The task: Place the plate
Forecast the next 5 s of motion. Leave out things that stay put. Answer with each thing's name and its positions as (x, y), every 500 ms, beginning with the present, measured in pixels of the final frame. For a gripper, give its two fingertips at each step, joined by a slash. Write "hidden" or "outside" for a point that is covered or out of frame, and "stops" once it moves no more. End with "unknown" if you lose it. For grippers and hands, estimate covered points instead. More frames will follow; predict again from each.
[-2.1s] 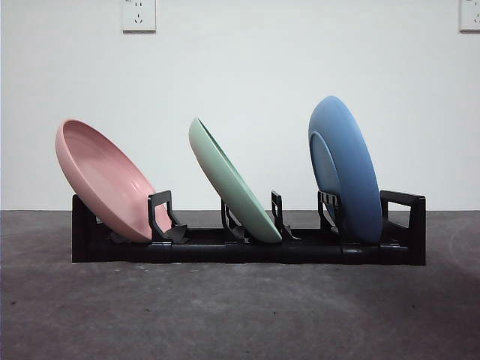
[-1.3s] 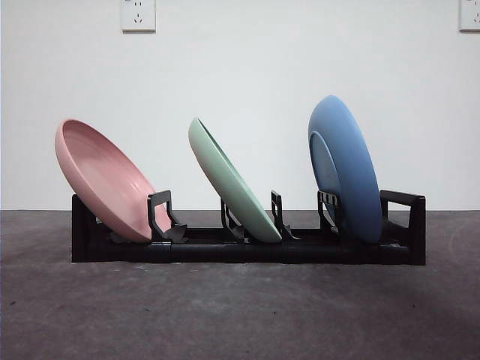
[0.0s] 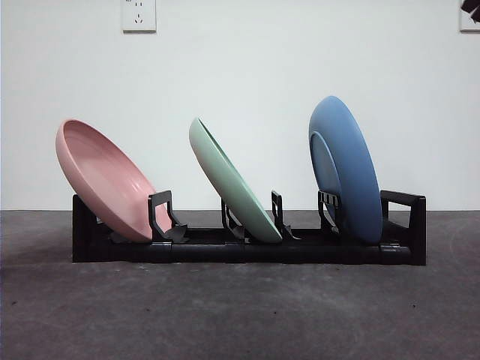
blue plate: (346, 169) (346, 169) (346, 169) (343, 167) (340, 162) (363, 38) (381, 13) (336, 174) (244, 258) (227, 298) (227, 298)
right gripper: (462, 8)/(473, 20) (400, 6)/(438, 40) (325, 62)/(355, 81) (308, 88)/(328, 97) (311, 94)/(320, 97) outside outside (268, 131)/(280, 122) (178, 256)/(191, 243) (155, 283)/(178, 276) (113, 42)/(181, 71)

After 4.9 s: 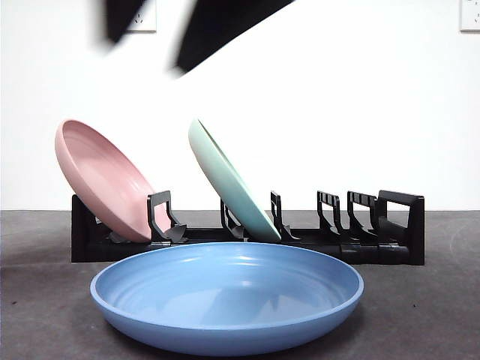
pink plate: (113, 181) (113, 181) (113, 181) (113, 181) (107, 173) (87, 87) (59, 64) (63, 95) (126, 195) (206, 251) (235, 273)
left gripper: outside (1, 28)/(26, 27) (37, 110)/(78, 115) (49, 119)/(84, 124) (65, 119)/(74, 124) (31, 42)/(39, 45) (0, 7)/(2, 10) outside (13, 158)/(18, 157) (88, 225)/(104, 223) (112, 246)/(133, 244)

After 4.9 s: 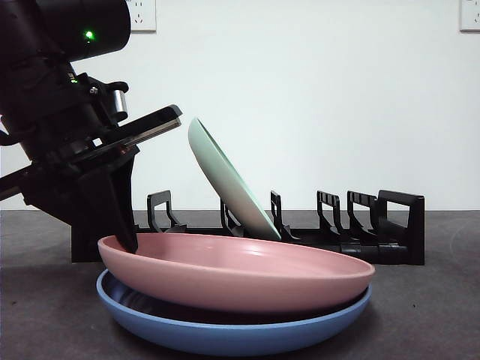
pink plate: (236, 272) (231, 278) stops
green plate: (233, 182) (233, 182) (233, 182) (233, 182) (233, 182) (232, 170) (236, 79) (306, 96) (255, 174) (225, 246) (229, 270)
left gripper: (119, 254)/(133, 253) (89, 218)/(135, 209) (5, 31)/(45, 24) outside outside outside outside outside outside outside outside
right gripper: outside outside outside (211, 31)/(247, 61) (186, 107)/(215, 122) (187, 116)/(200, 118) outside (263, 57)/(273, 51) (204, 167)/(217, 157) (168, 262)/(182, 249) (193, 285)/(212, 267)

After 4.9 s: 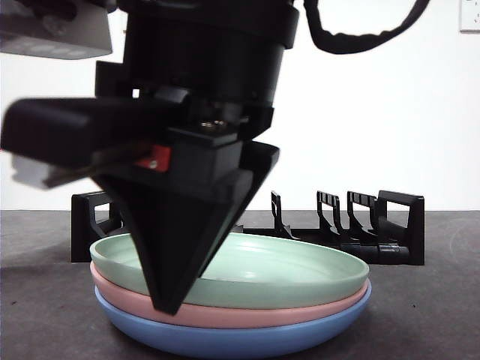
right gripper: (167, 313)/(184, 292) (296, 175)/(322, 167) (404, 65)/(430, 66) (419, 60)/(424, 62) (419, 60)/(424, 61) (418, 59)/(423, 60) (418, 58)/(423, 59) (418, 58)/(423, 59) outside outside outside

